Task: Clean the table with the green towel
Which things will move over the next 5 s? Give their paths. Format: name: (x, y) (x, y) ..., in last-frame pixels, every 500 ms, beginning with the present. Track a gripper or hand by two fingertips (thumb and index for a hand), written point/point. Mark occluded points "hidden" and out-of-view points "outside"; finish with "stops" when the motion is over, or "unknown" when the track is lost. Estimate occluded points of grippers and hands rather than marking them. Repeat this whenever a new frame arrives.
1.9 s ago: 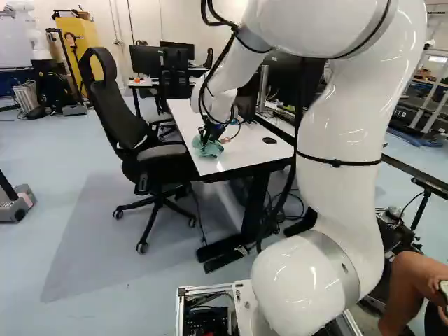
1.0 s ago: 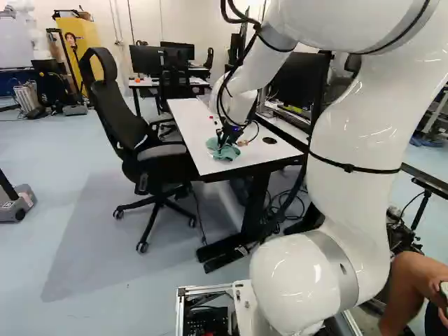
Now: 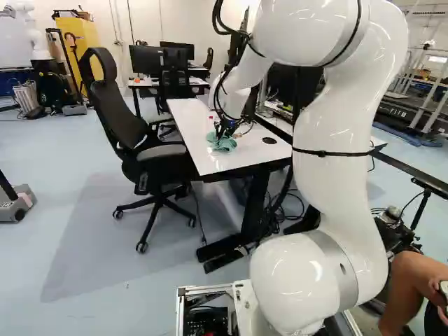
green towel: (221, 142) (213, 140) (205, 140) (200, 144) (200, 148) (208, 151) (218, 151) (222, 149) (225, 147) (231, 144) (235, 142)
robot's right gripper: (220, 142)/(223, 142) (211, 139)/(214, 139) (202, 140)/(205, 140) (197, 144)/(201, 144) (198, 149)/(201, 149) (206, 152)/(210, 152) (217, 153)/(221, 152) (222, 149)/(226, 149) (223, 147)/(227, 147) (228, 143)/(232, 143) (234, 139)/(238, 139)

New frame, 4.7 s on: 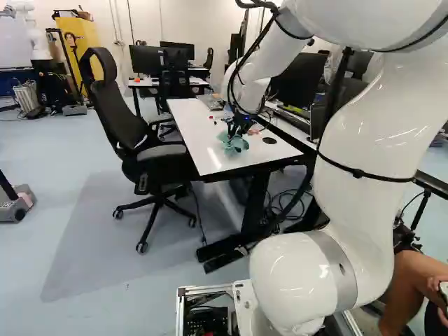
human hand on the left: (447, 307)/(444, 313) (447, 307)/(442, 311) (447, 307)/(441, 309) (446, 306)/(438, 307) (446, 305)/(434, 306) (446, 304)/(431, 304) (445, 304)/(426, 303) (445, 303)/(422, 302) (445, 303)/(422, 301) (445, 303)/(423, 300) (445, 302)/(424, 297)
human hand on the right: (443, 284)/(434, 291) (443, 283)/(434, 291) (443, 282)/(433, 290) (440, 281)/(432, 289) (435, 280)/(428, 287) (430, 280)/(424, 284) stops

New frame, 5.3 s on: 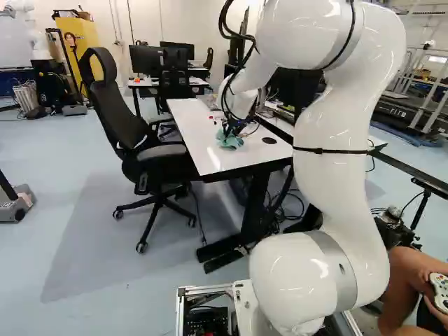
green towel: (229, 139) (221, 139) (212, 139) (210, 142) (217, 142) (224, 143) (229, 142) (223, 139) (218, 137) (210, 137) (209, 140)
robot's right gripper: (227, 140)/(230, 140) (218, 139)/(222, 139) (209, 139)/(213, 139) (207, 143)/(211, 143) (214, 146)/(218, 146) (224, 146)/(227, 146) (228, 142)/(231, 142) (224, 138)/(227, 138) (215, 136)/(219, 136) (207, 137)/(211, 137) (206, 141)/(210, 141)

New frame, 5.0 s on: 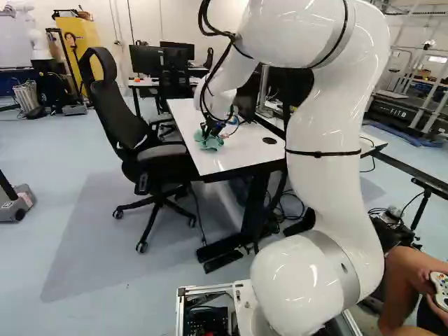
green towel: (209, 140) (215, 142) (220, 144) (220, 143) (223, 142) (225, 140) (225, 140) (232, 140) (242, 140) (252, 137) (262, 136)
white game controller: (442, 291) (442, 291) (442, 291) (443, 291) (442, 287) (439, 282) (436, 277) (436, 277) (436, 279) (442, 280) (445, 286)
human hand on the left: (445, 300)/(426, 295) (445, 301)/(427, 296) (445, 301)/(427, 297) (446, 302)/(427, 298) (444, 298)/(426, 294) (440, 290)/(422, 286) (436, 285)/(419, 281) (436, 285)/(419, 281) (437, 286)/(419, 282) (443, 289)/(427, 285) (447, 295)/(432, 294)
human hand on the right: (428, 276)/(423, 281) (428, 277)/(423, 281) (428, 278)/(423, 281) (429, 279)/(424, 282) (428, 275)/(423, 278) (425, 269)/(420, 272) (423, 265)/(419, 269) (423, 265)/(419, 269) (423, 266)/(419, 270) (431, 269)/(426, 272) (434, 274)/(429, 277)
robot's right gripper: (206, 141)/(210, 141) (213, 144)/(217, 143) (219, 144)/(222, 144) (218, 142)/(222, 142) (222, 142)/(226, 142) (224, 139)/(228, 138) (224, 139)/(228, 138) (229, 139)/(233, 139) (239, 138)/(243, 138) (249, 136)/(253, 136) (258, 135)/(262, 135)

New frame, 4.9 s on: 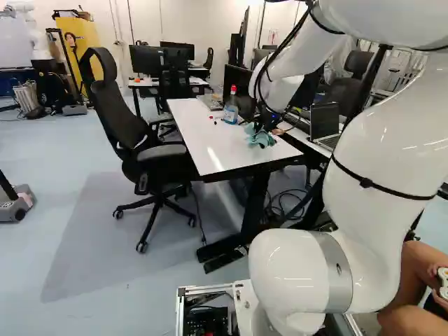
green towel: (260, 136) (268, 135) (274, 135) (277, 138) (277, 146) (276, 146) (274, 147) (274, 147) (274, 147) (274, 147) hidden
white game controller: (446, 284) (443, 295) (443, 292) (443, 289) stops
human hand on the left: (447, 293)/(433, 291) (447, 307)/(430, 303) (446, 303)/(428, 300) (446, 299)/(428, 296) (445, 295)/(428, 292) (446, 295)/(428, 293) (446, 295)/(428, 291) (446, 295)/(428, 291) stops
human hand on the right: (435, 272)/(430, 275) (430, 282)/(424, 286) (429, 279)/(424, 283) (430, 276)/(424, 280) (430, 272)/(425, 276) (431, 273)/(426, 276) (432, 272)/(426, 276) (432, 272)/(426, 276) (432, 272)/(426, 276) (432, 273)/(426, 276) outside
robot's right gripper: (257, 135)/(260, 135) (265, 134)/(269, 134) (274, 133)/(278, 133) (276, 132)/(280, 133) (270, 131)/(287, 133) (266, 129)/(292, 133) (266, 129)/(292, 133) (263, 130)/(289, 133) (257, 132)/(284, 135) (249, 135)/(276, 138) (241, 141)/(268, 143)

